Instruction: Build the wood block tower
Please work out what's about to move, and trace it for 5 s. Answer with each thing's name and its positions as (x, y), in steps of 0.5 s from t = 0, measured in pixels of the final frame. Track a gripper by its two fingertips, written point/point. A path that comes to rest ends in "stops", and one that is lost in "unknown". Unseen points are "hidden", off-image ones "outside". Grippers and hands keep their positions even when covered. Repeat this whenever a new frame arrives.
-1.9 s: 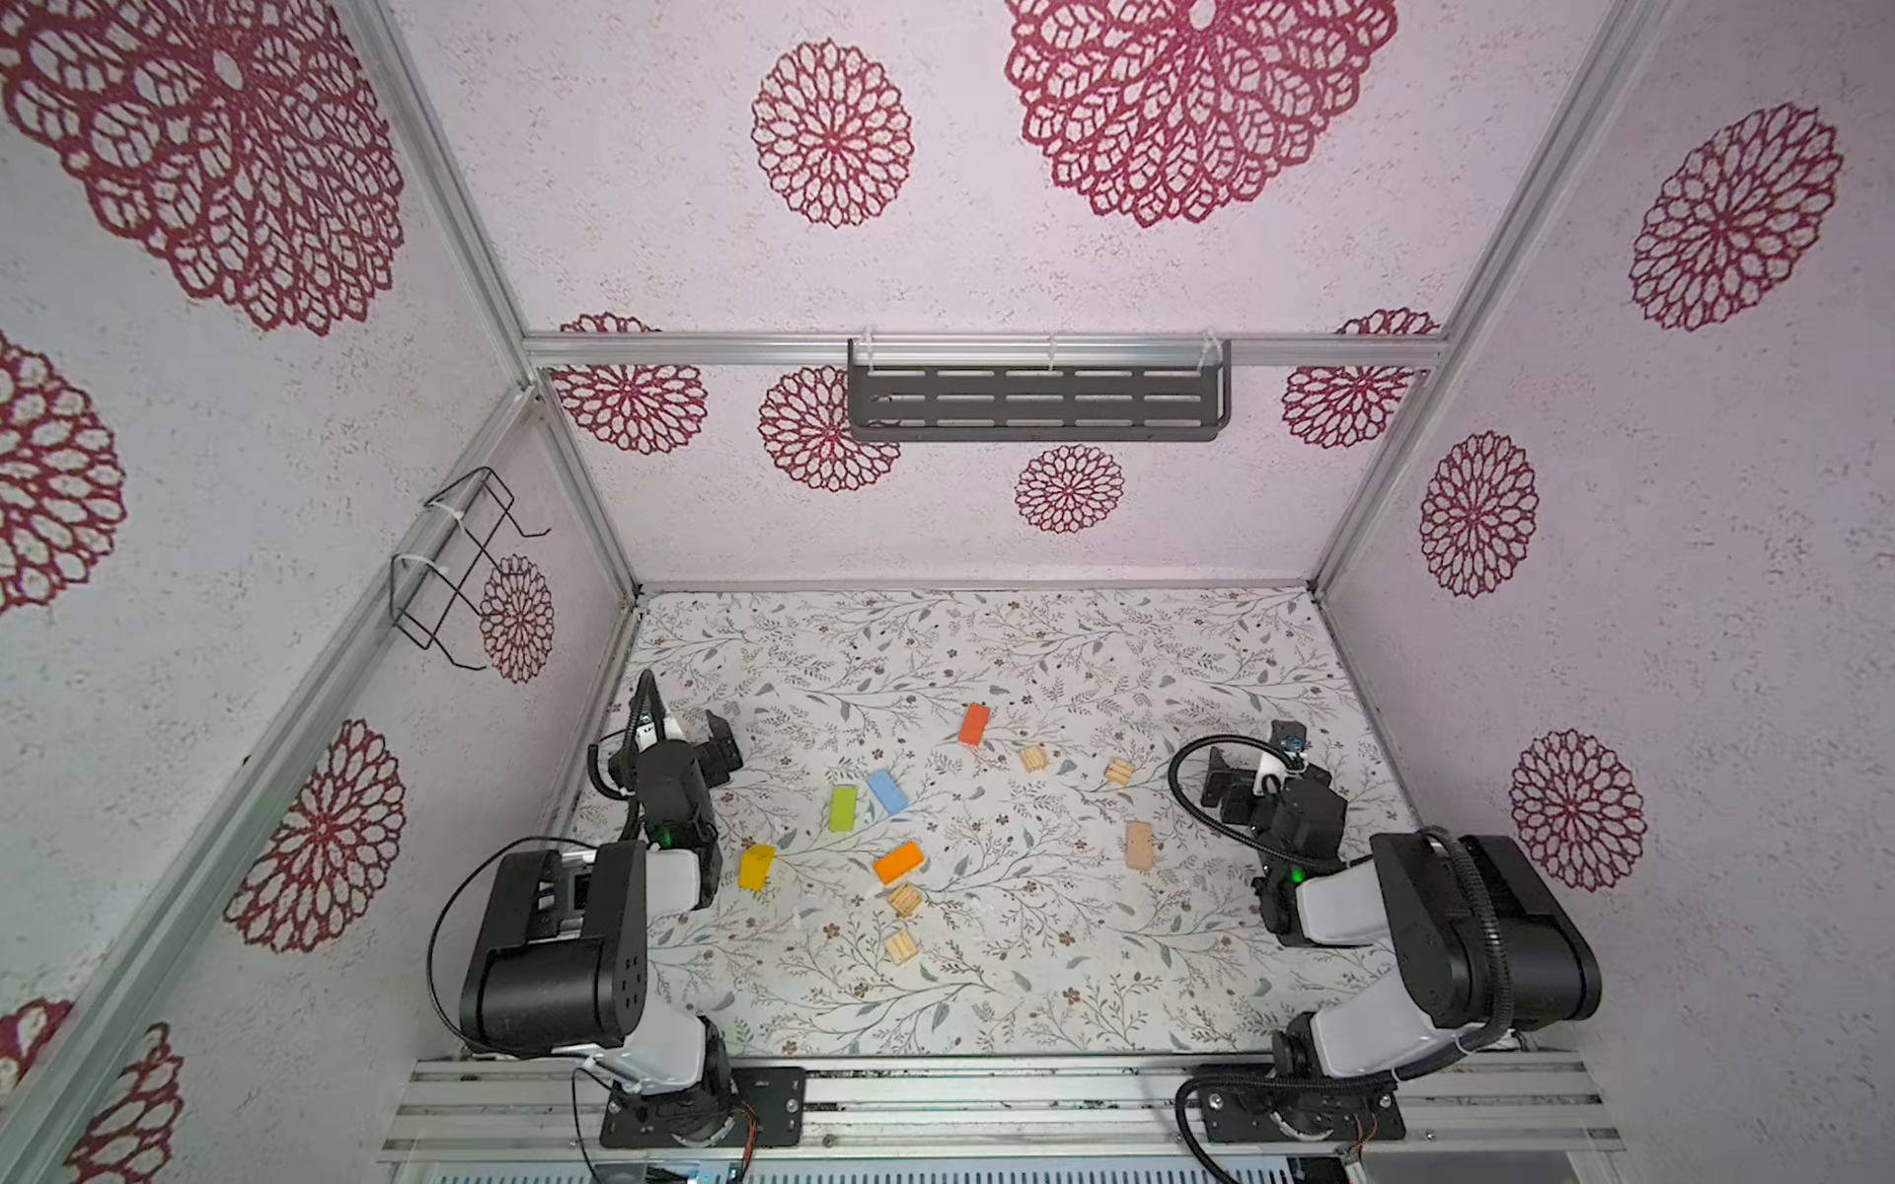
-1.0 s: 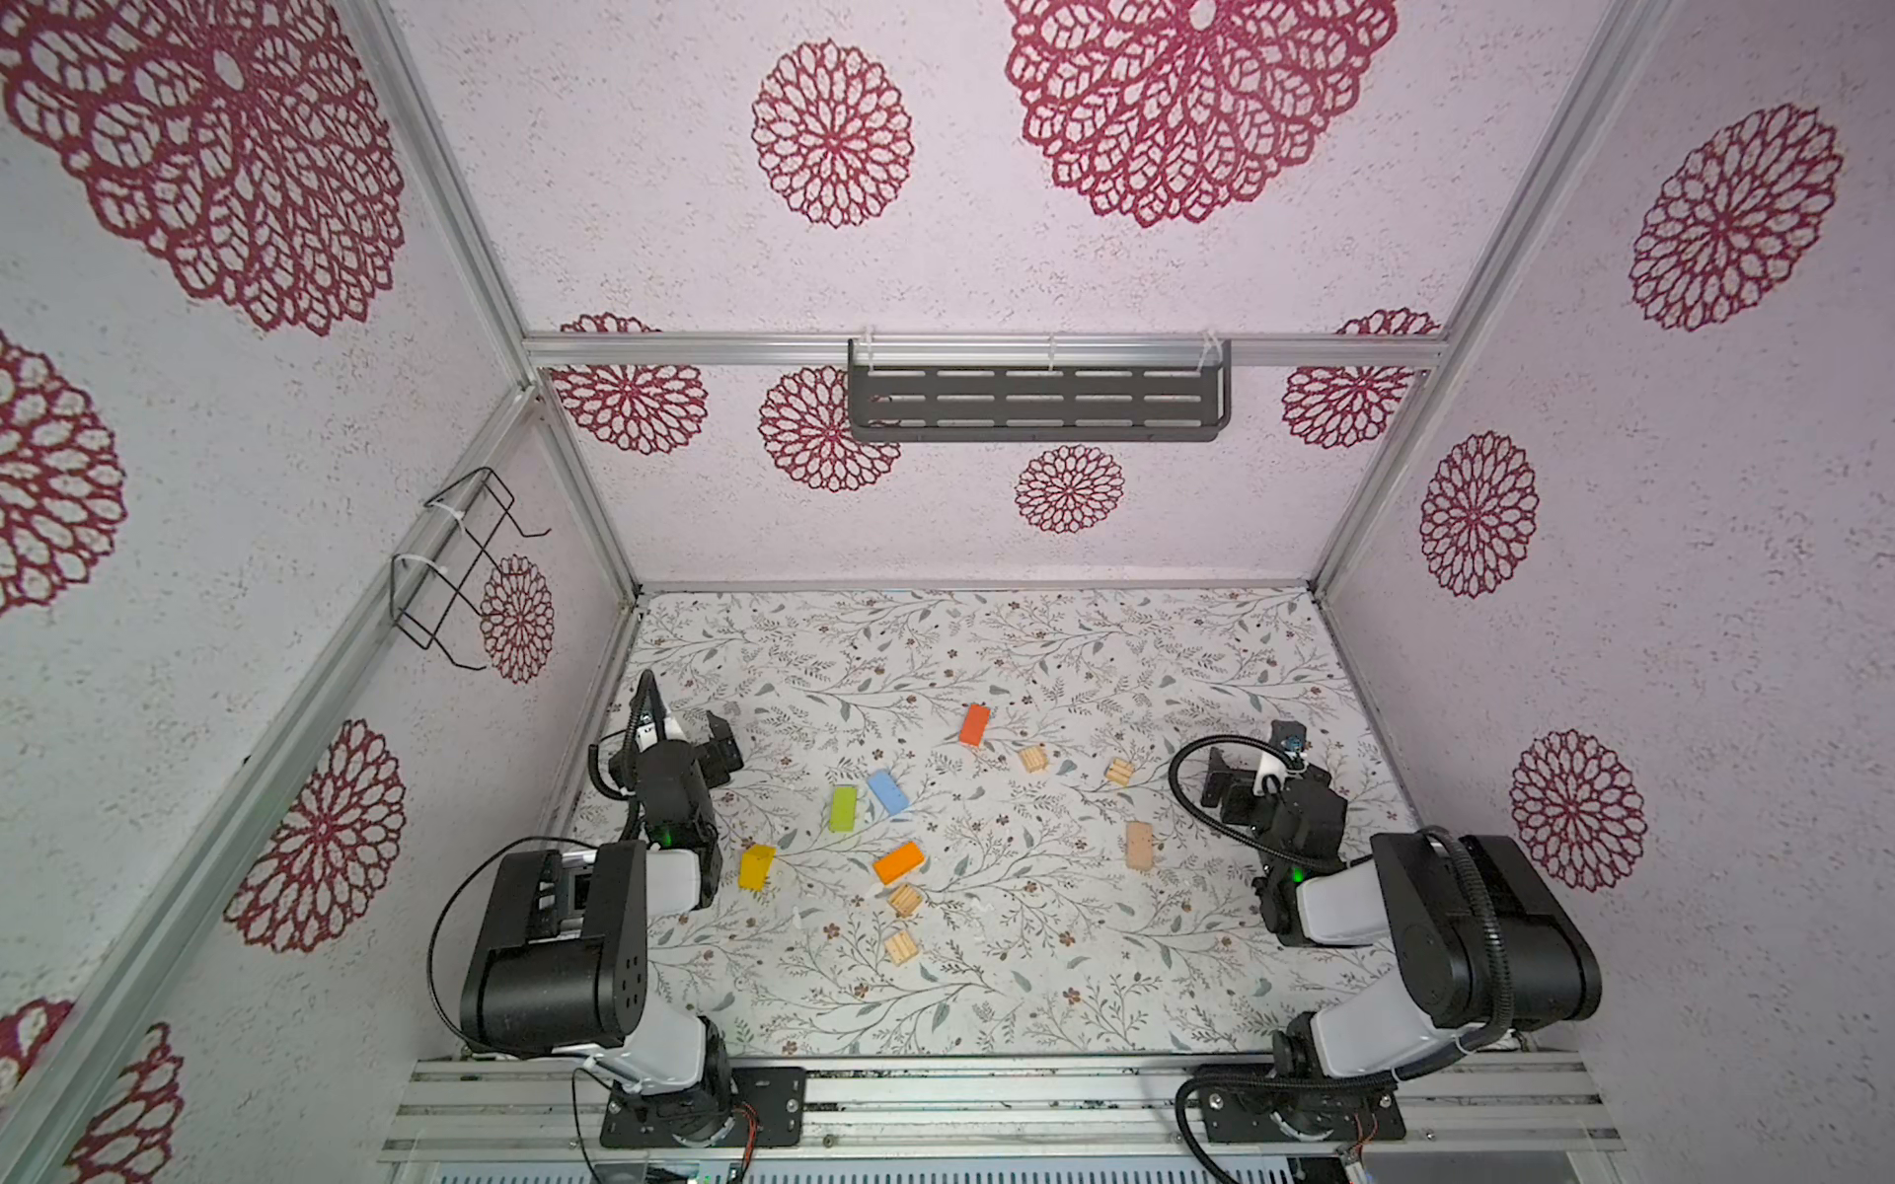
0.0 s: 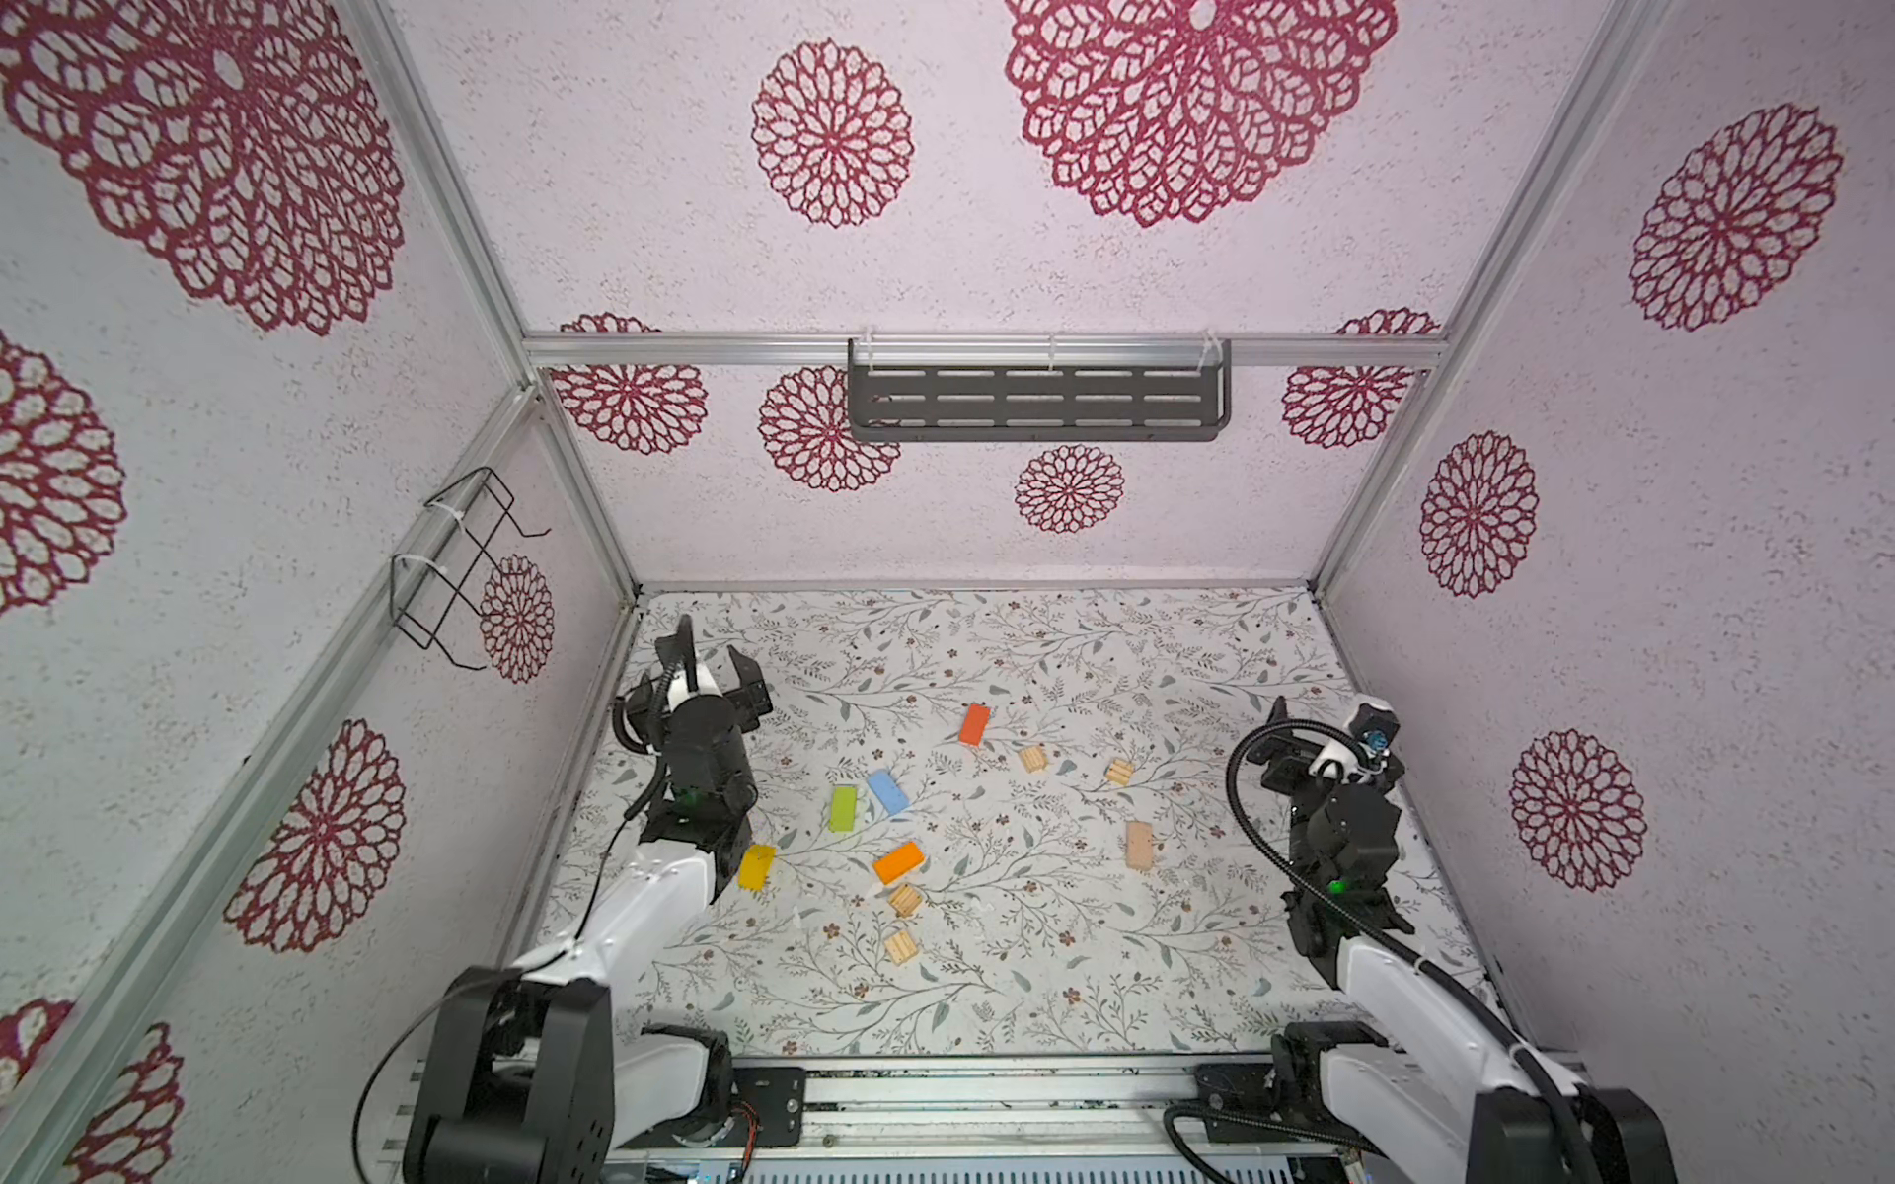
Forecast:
small square wooden block: (1033, 758) (1033, 758) (1033, 758) hidden hidden hidden hidden hidden hidden (1030, 802) (1030, 802)
robot's left gripper: (648, 679)/(730, 654) (684, 677)/(762, 640) (710, 781)/(782, 740) (762, 818)/(832, 786) stops
robot's right gripper: (1277, 703)/(1357, 728) (1152, 690)/(1219, 689) (1050, 742)/(1097, 728) (1010, 757)/(1046, 744) (1018, 757)/(1049, 746) (1023, 762)/(1043, 755) (1029, 767)/(1050, 763) (1030, 798)/(1053, 797) (1013, 797)/(1055, 795) (1004, 754)/(1051, 744) (985, 715)/(1026, 708)

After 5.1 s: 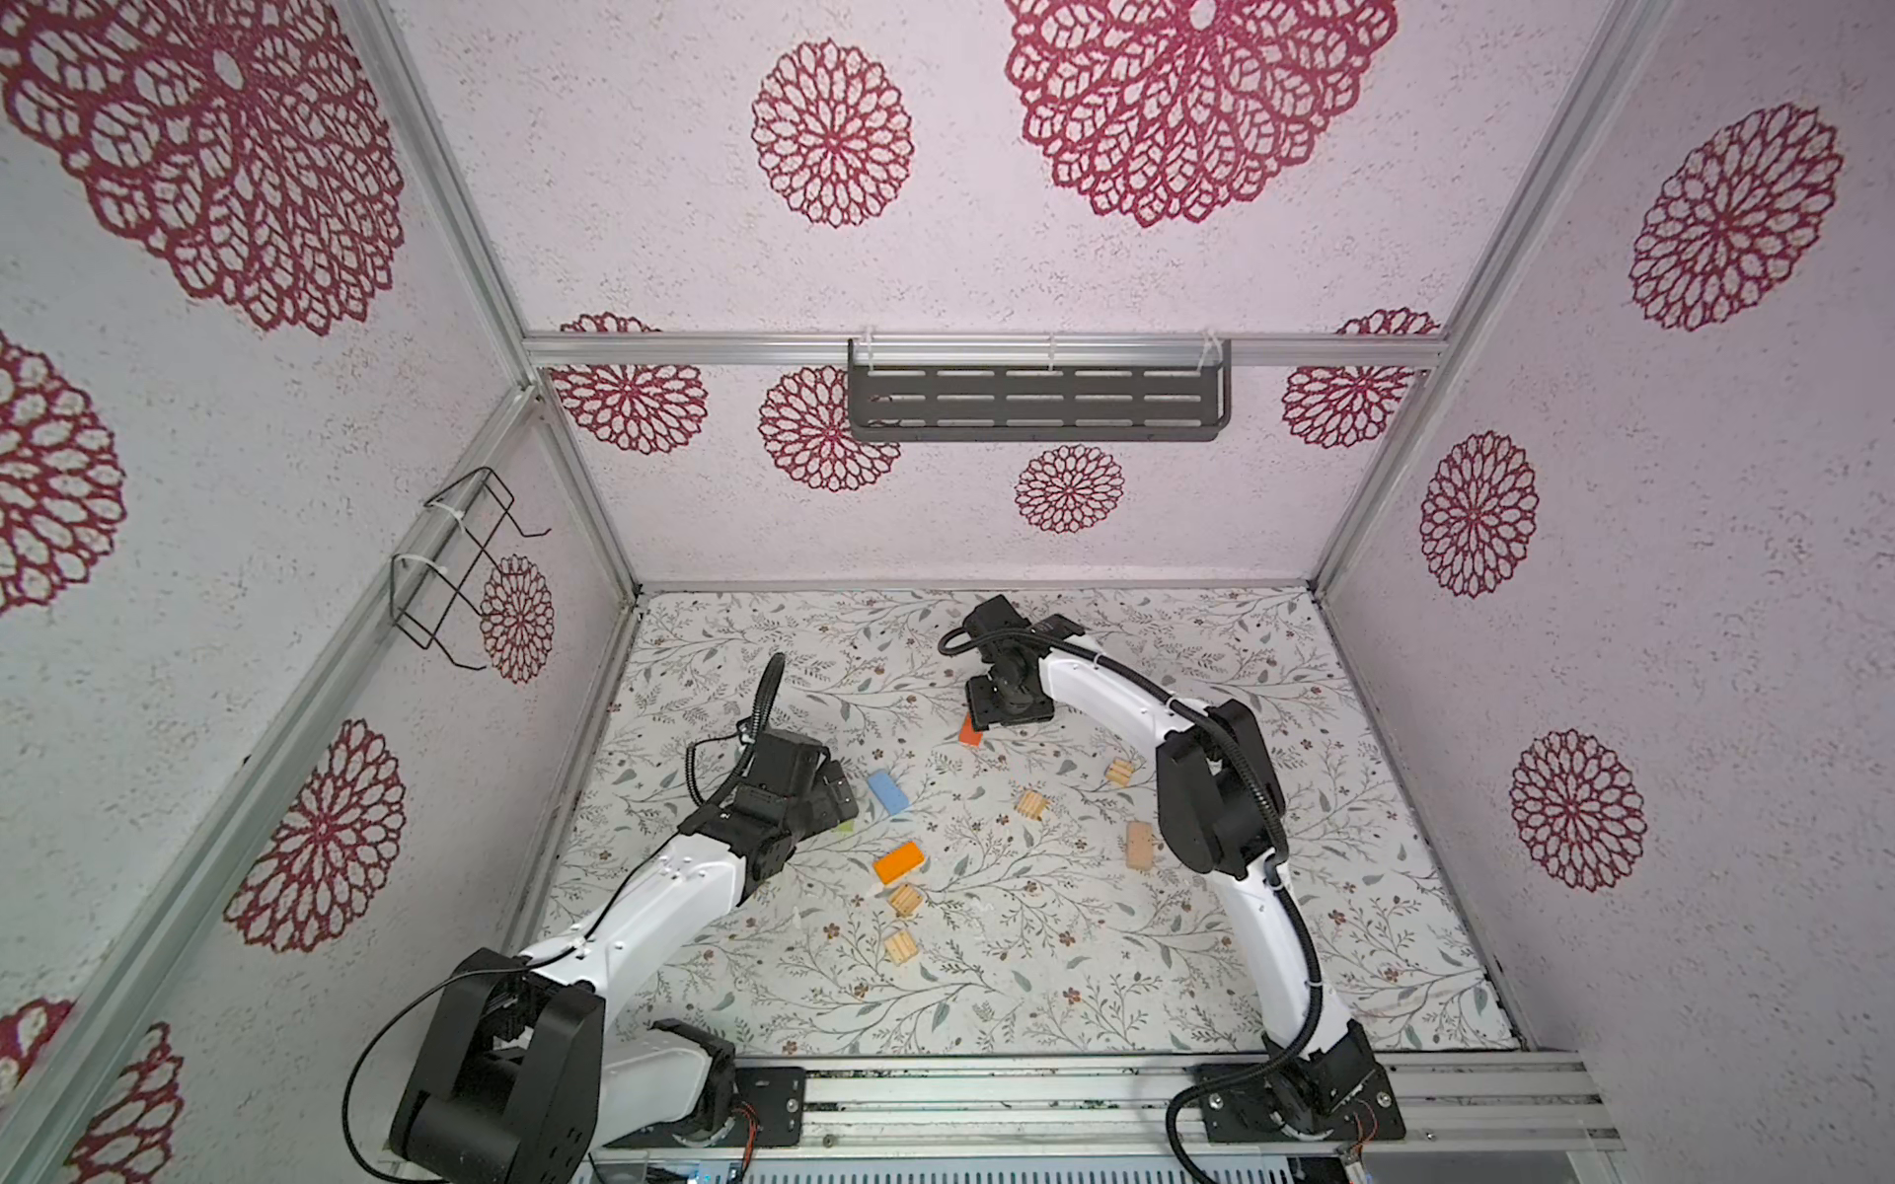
red rectangular block: (974, 722) (974, 722) (974, 722) (982, 735) hidden hidden hidden (1033, 793) hidden hidden hidden
robot's right gripper: (979, 718)/(1021, 712) (950, 717)/(993, 713) (949, 724)/(982, 721) (958, 734)/(979, 731) (992, 753)/(1012, 743) (1024, 813)/(1040, 800) (1025, 807)/(1040, 792) (1026, 801)/(1041, 786) (1027, 809)/(1041, 794) stops

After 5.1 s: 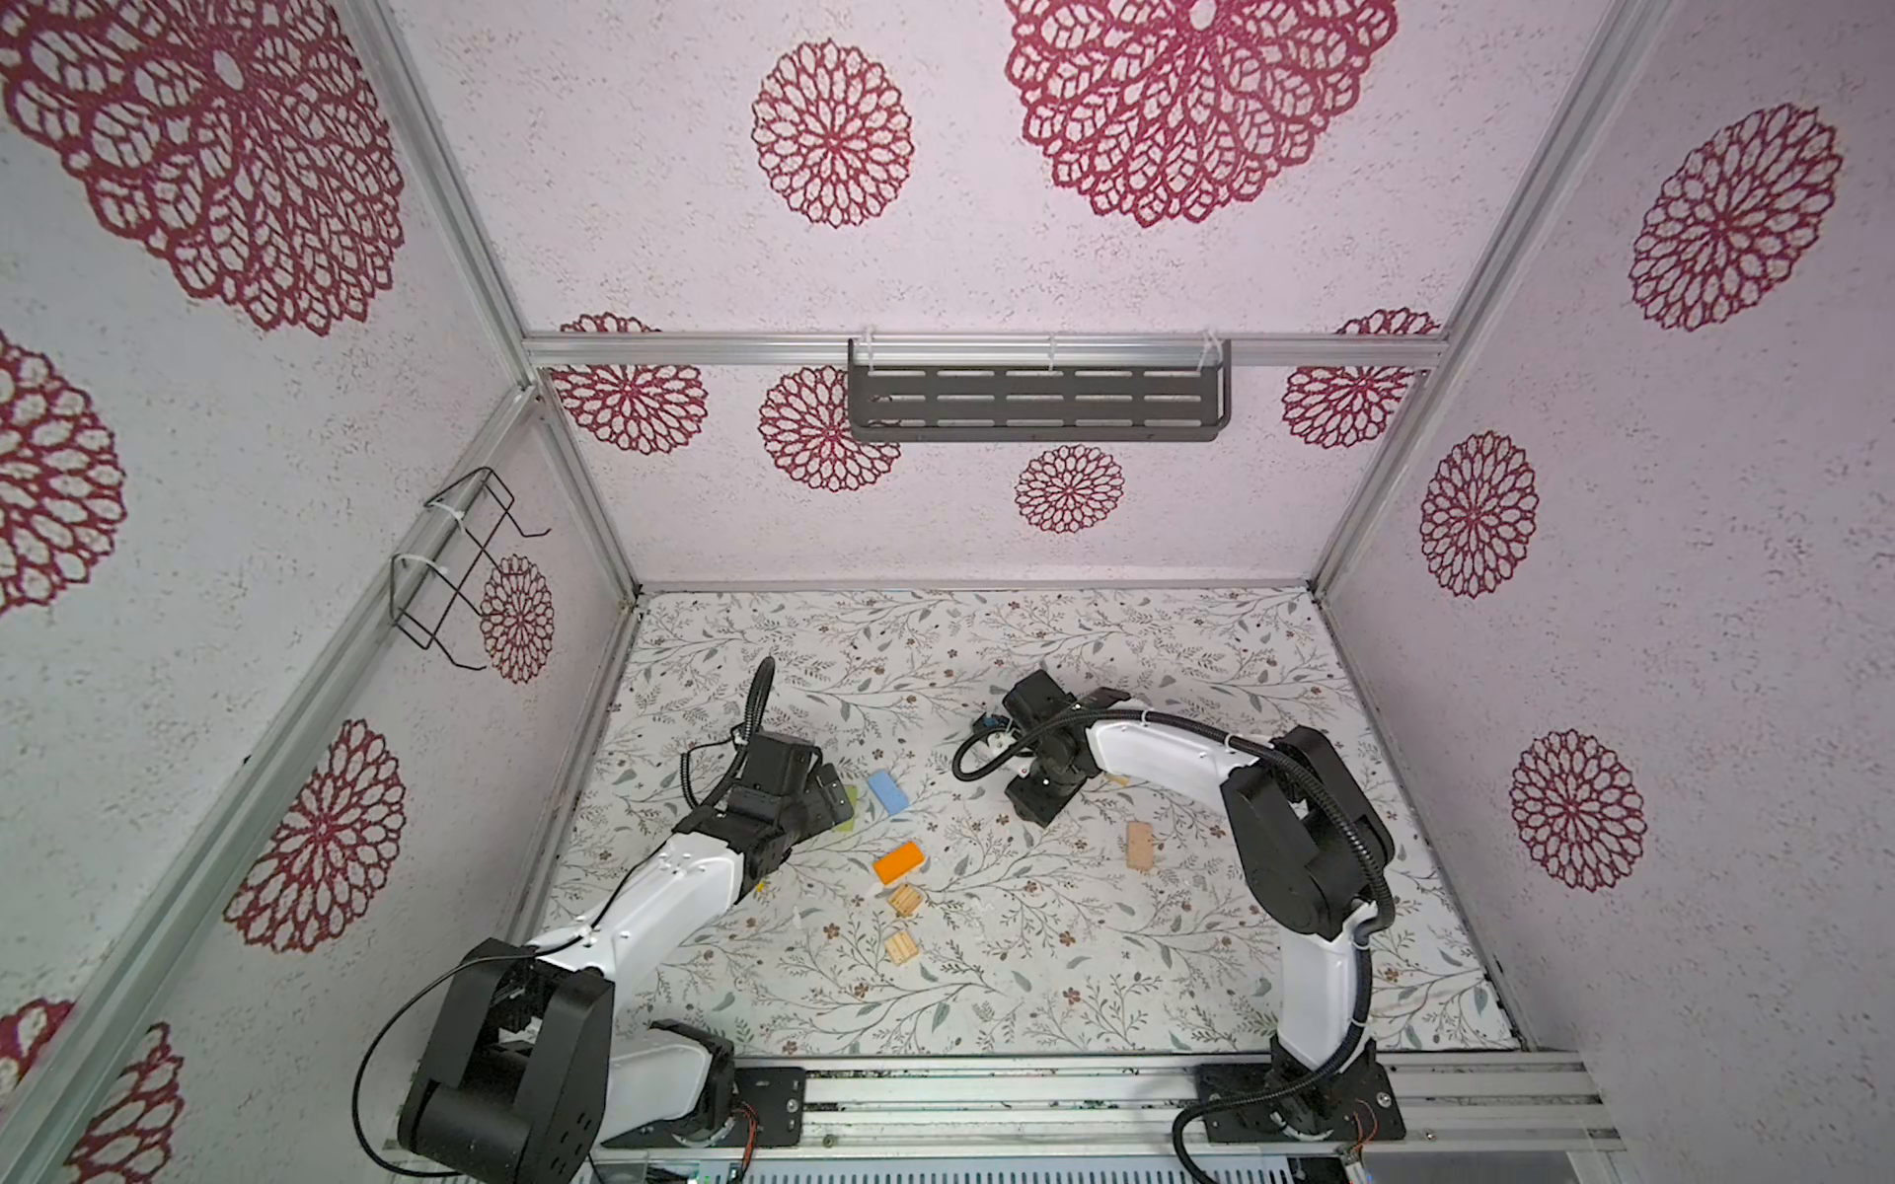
robot's left gripper: (769, 821)/(836, 789) (769, 821)/(836, 789) (769, 821)/(836, 789) (770, 821)/(837, 789) (793, 798)/(860, 770) (848, 781)/(915, 763) (866, 799)/(923, 784) (863, 832)/(934, 821) (860, 863)/(921, 850) stops
robot's right gripper: (1022, 815)/(1040, 795) (1021, 811)/(1036, 796) (1019, 816)/(1038, 796) (1022, 819)/(1048, 795) (1041, 803)/(1078, 778) (1097, 765)/(1148, 756) (1104, 776)/(1155, 770) stops

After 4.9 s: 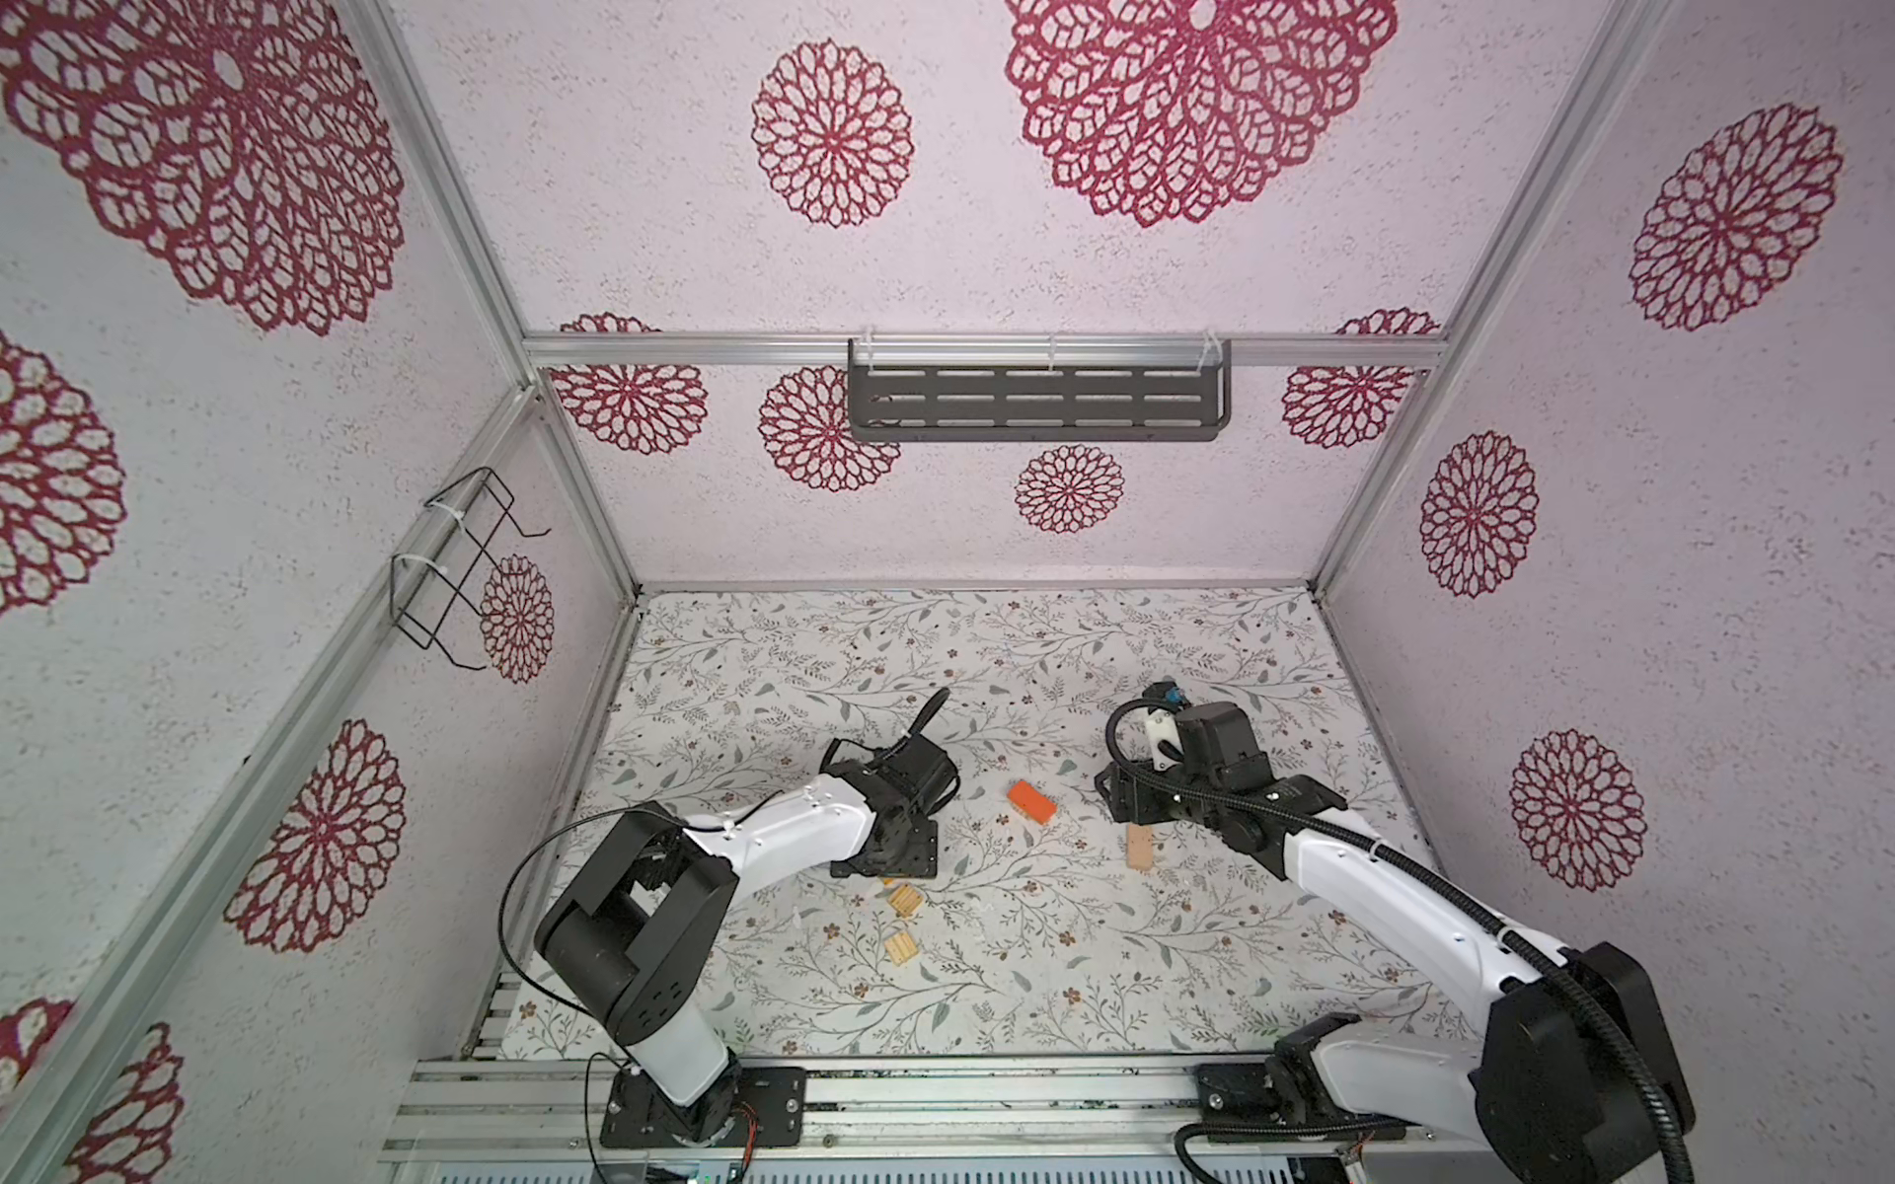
orange rectangular block: hidden (891, 858) (891, 858) (891, 858) hidden hidden hidden hidden hidden hidden (1033, 799)
robot's left gripper: (857, 861)/(919, 861) (859, 849)/(910, 847) (865, 845)/(916, 844) (870, 854)/(914, 856) (881, 855)/(907, 857) (890, 836)/(914, 838) (951, 751)/(976, 756) (1010, 756)/(1031, 766) (1030, 755)/(1048, 769) (1035, 783)/(1054, 798) (1036, 795)/(1055, 809)
robot's right gripper: (1097, 782)/(1147, 777) (1097, 783)/(1147, 777) (1097, 783)/(1147, 777) (1098, 784)/(1147, 778) (1098, 784)/(1147, 779) (1092, 785)/(1148, 779) (1131, 760)/(1192, 772) stops

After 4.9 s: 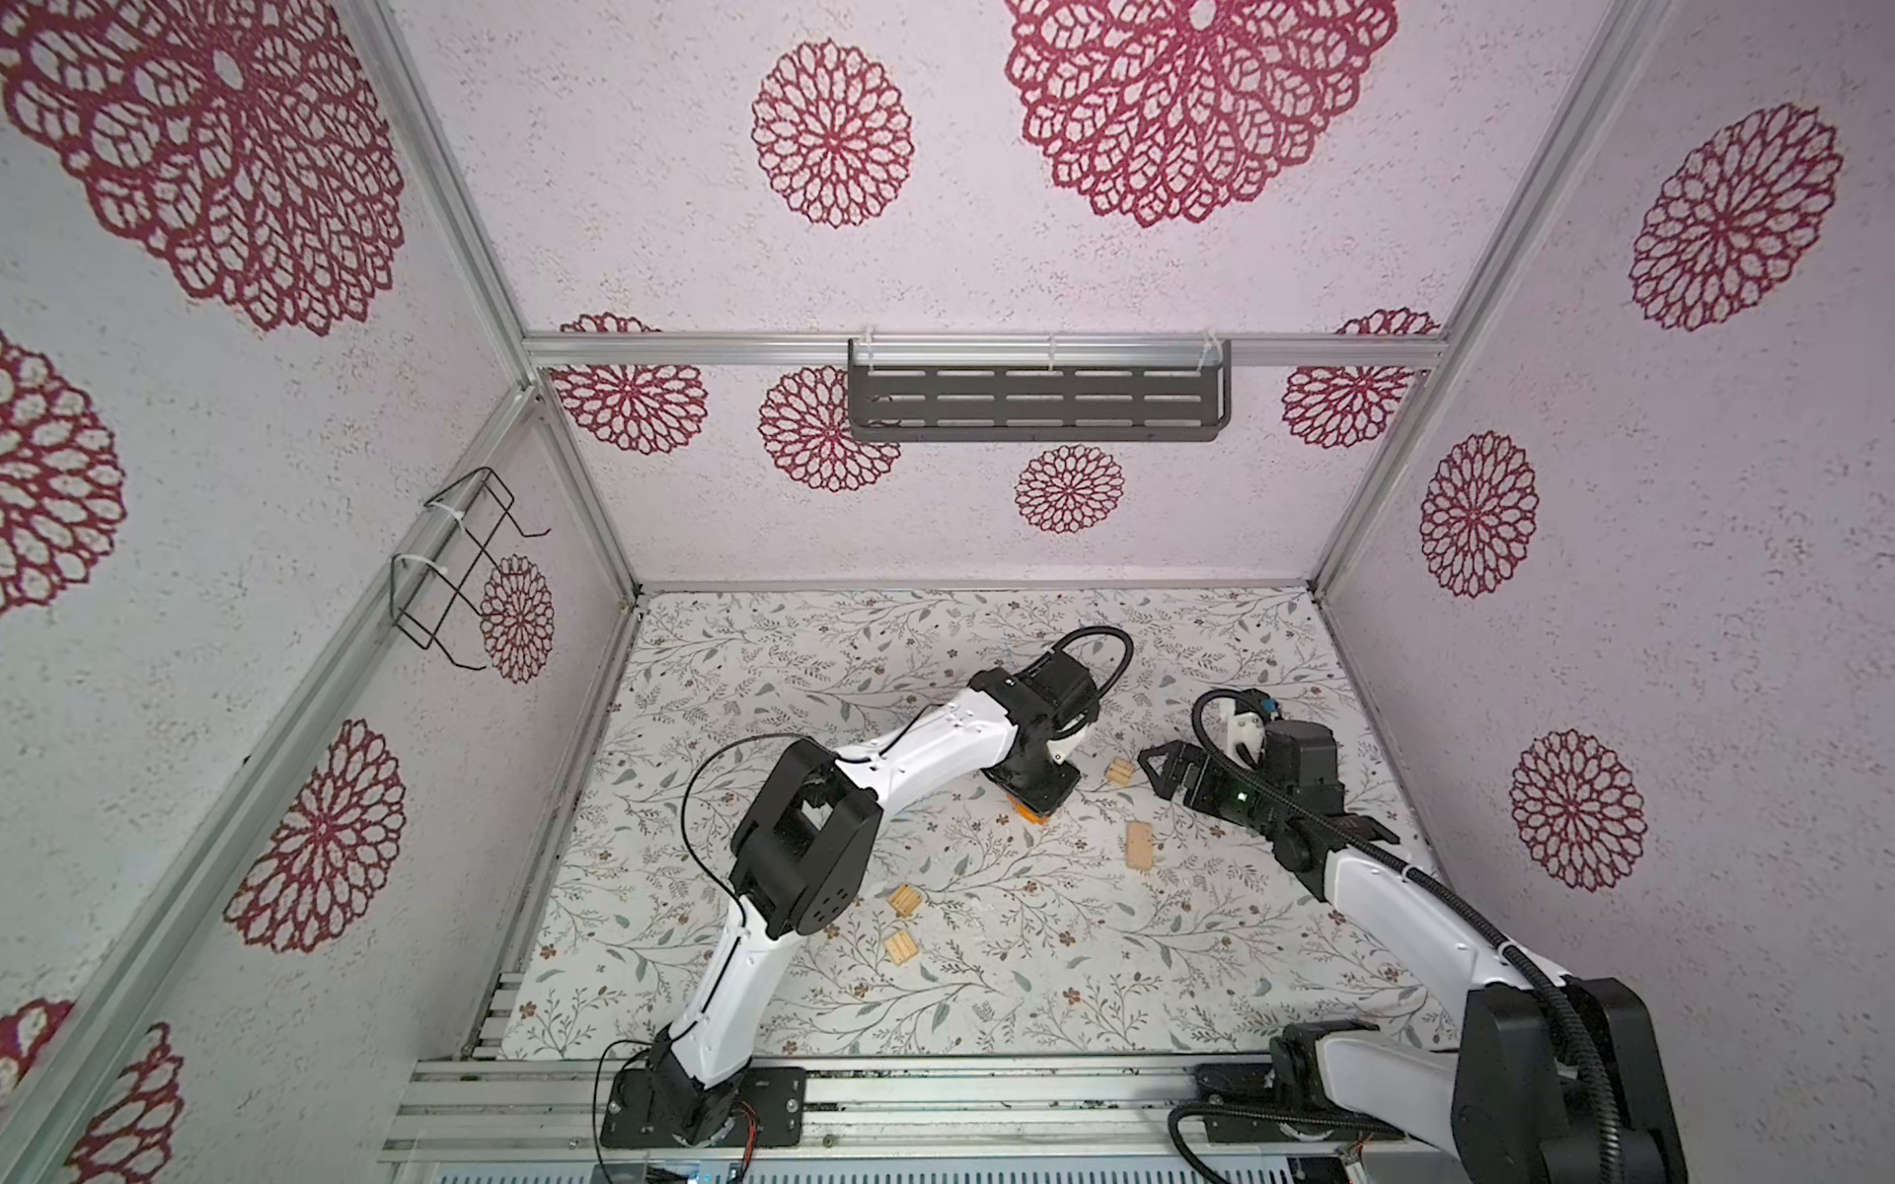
robot's left gripper: (1038, 796)/(1056, 810) (1035, 793)/(1054, 807) (1031, 789)/(1049, 803) (1030, 792)/(1048, 805) (1028, 788)/(1047, 802) (1029, 788)/(1047, 802) (1024, 786)/(1050, 805) (1024, 785)/(1046, 801) (1014, 776)/(1052, 805) (950, 720)/(1019, 755) (837, 802)/(915, 809)

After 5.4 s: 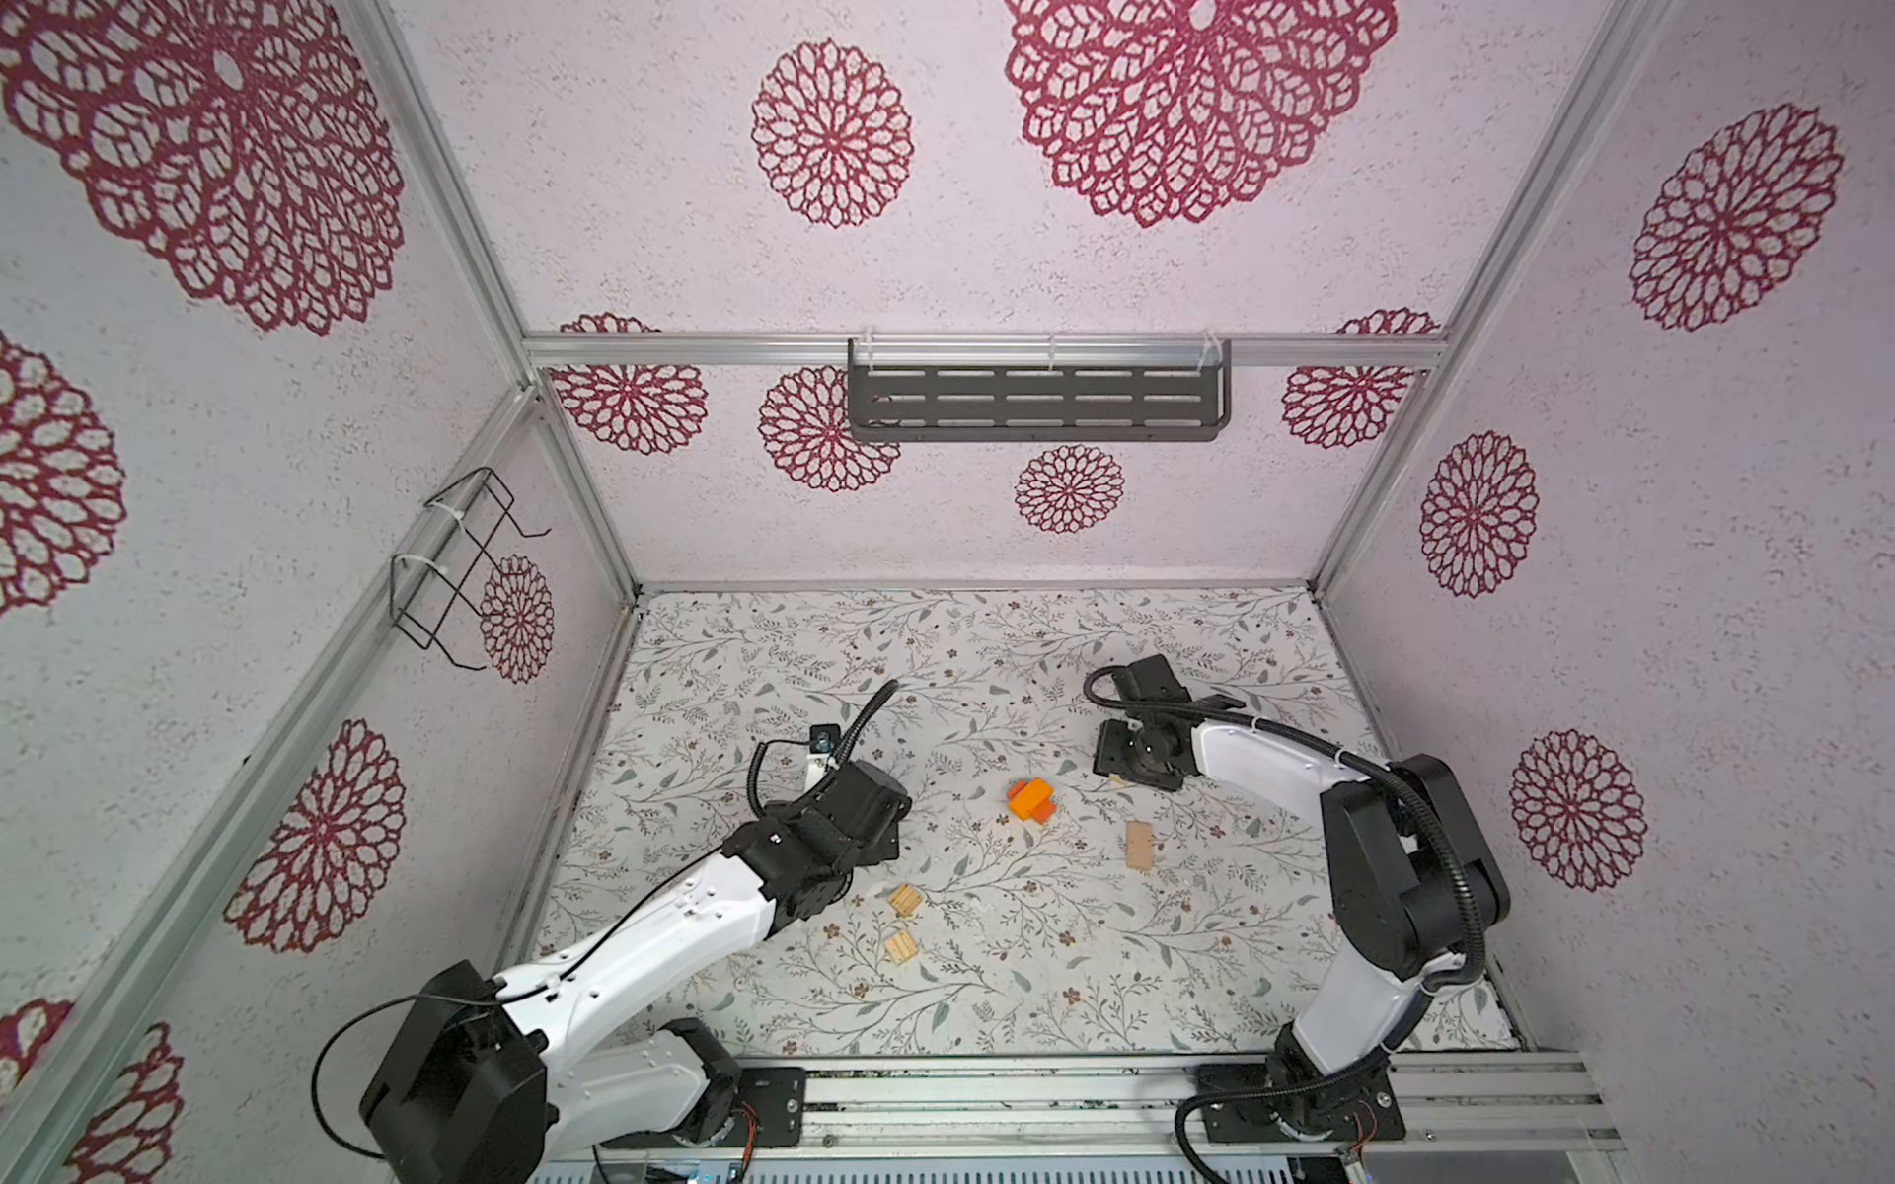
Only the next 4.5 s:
robot's right gripper: (1101, 759)/(1143, 769) (1096, 764)/(1136, 776) (1100, 769)/(1133, 778) (1103, 763)/(1125, 767) (1064, 751)/(1084, 747) (1020, 779)/(1037, 770) (1016, 808)/(1033, 796) stops

